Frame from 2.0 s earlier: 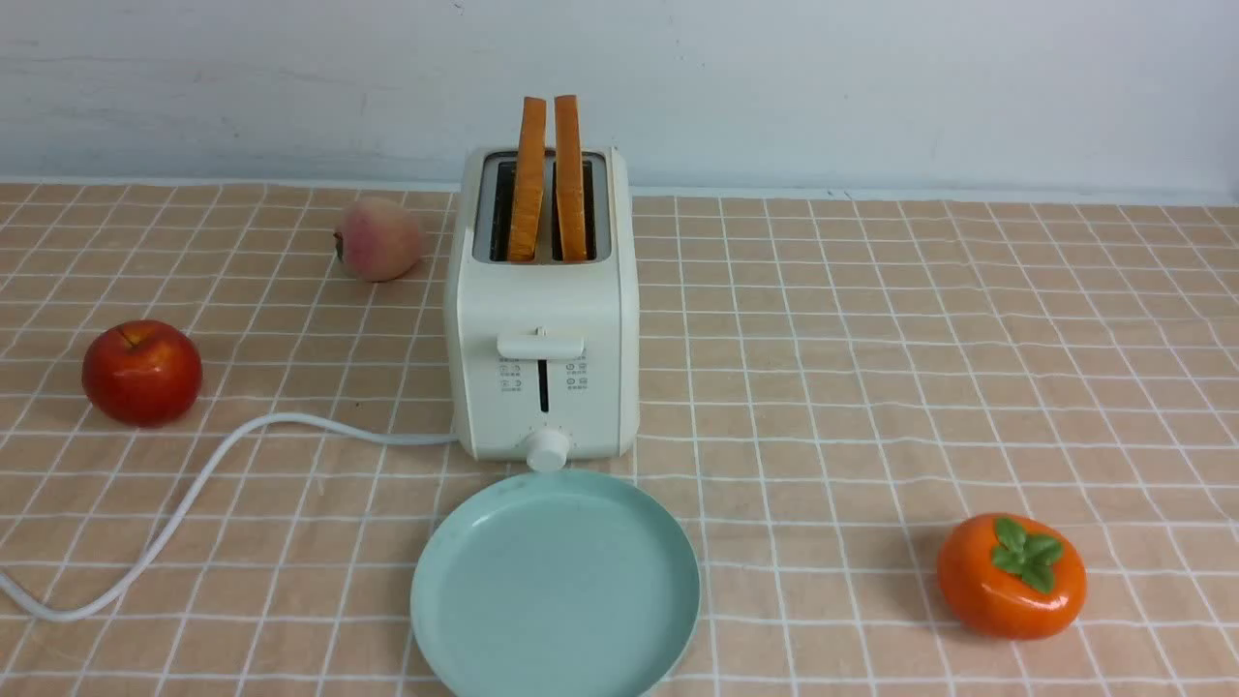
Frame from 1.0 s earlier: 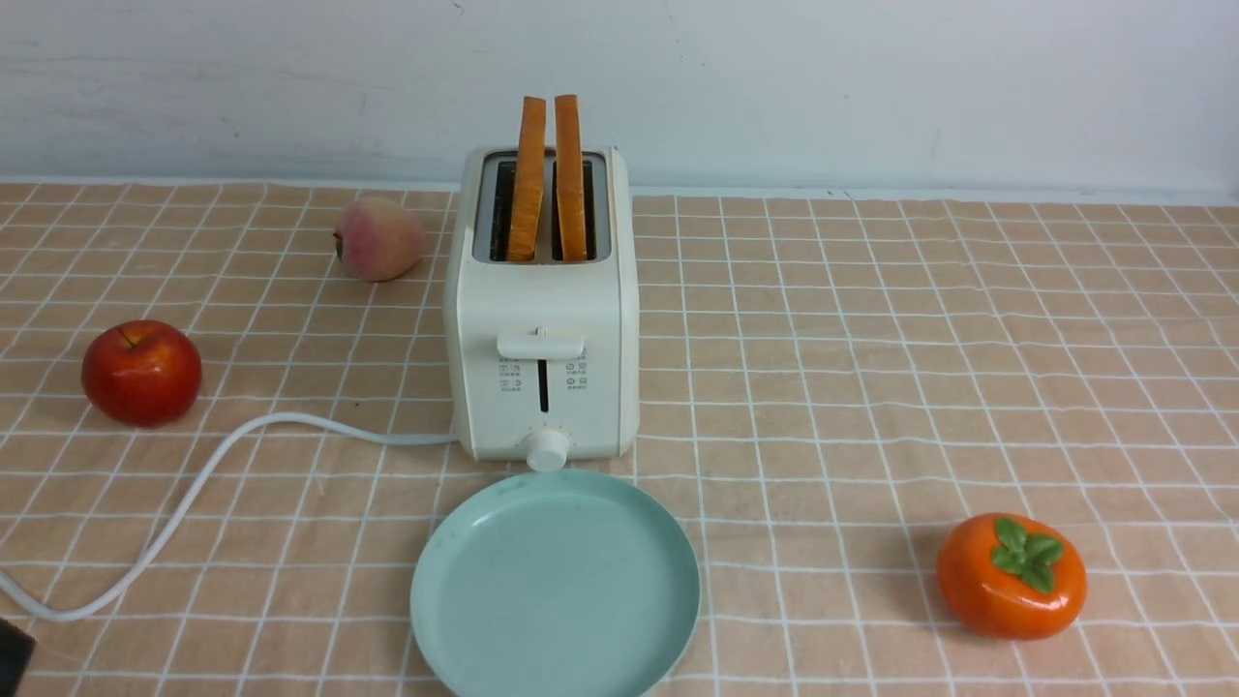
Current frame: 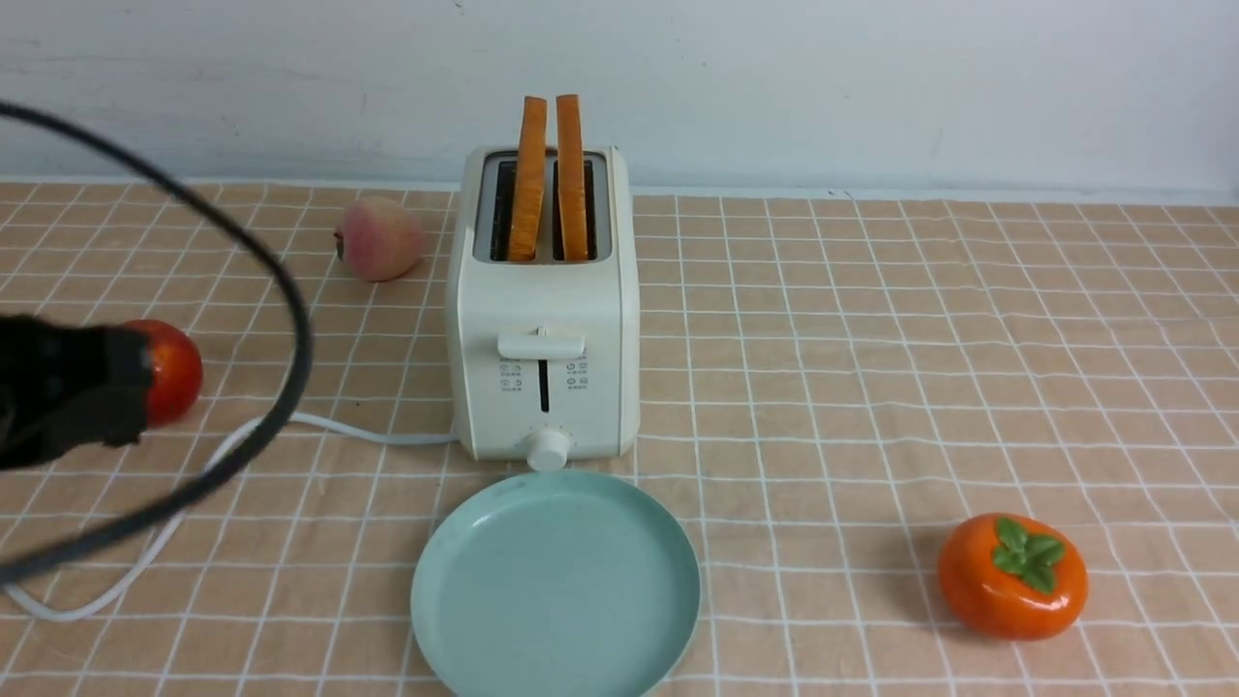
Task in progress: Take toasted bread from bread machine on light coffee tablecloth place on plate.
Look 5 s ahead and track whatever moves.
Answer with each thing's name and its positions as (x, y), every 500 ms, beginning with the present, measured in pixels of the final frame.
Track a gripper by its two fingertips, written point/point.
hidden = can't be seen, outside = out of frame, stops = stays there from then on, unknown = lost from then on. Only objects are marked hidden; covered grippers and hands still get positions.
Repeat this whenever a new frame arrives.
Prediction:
slice of toast: (529, 192) (529, 192) (527, 191) (497, 199) (430, 222) (516, 412) (564, 542) (556, 596) stops
slice of toast: (571, 190) (571, 190) (571, 190) (571, 190) (571, 190) (571, 190) (571, 190) (571, 190) (574, 191) (577, 192) (658, 58)
robot's left gripper: (125, 406)/(125, 406) (444, 195)/(444, 195) (486, 203)/(559, 207) (517, 198)/(530, 199) (341, 76)/(363, 71) (503, 500)/(517, 491) (507, 574)/(555, 558) (379, 655)/(396, 651) (205, 567)/(205, 567) outside outside
robot's right gripper: outside (1225, 576)/(1227, 576) (1212, 557)/(1216, 558) (1209, 555)/(1215, 557) (1216, 522)/(1224, 523) (1221, 498)/(1231, 500) (1229, 471)/outside (1167, 327)/(1180, 330) (748, 244)/(770, 245) (522, 178)/(600, 175) (622, 34)/(642, 33)

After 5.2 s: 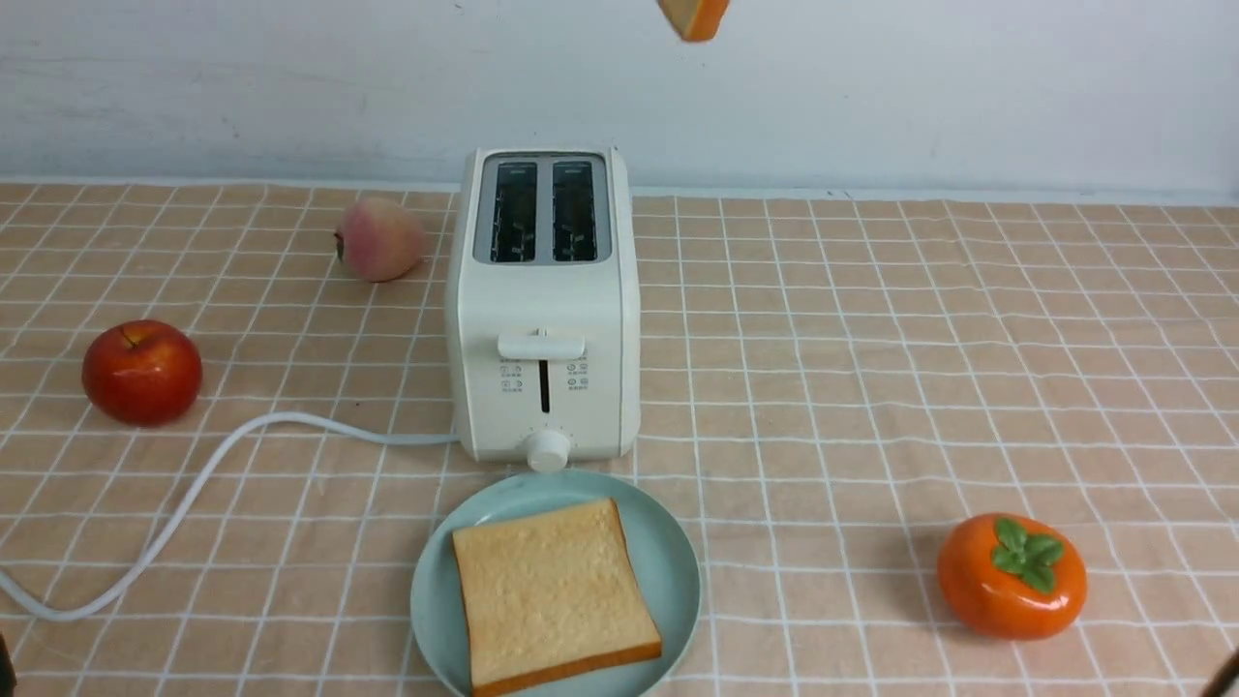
slice of toast: (691, 4) (681, 264) (536, 550) (573, 577) stops
robot's right gripper: outside (677, 470)/(695, 467) (545, 531)/(574, 533) (773, 422)/(813, 410) outside outside outside outside outside outside outside

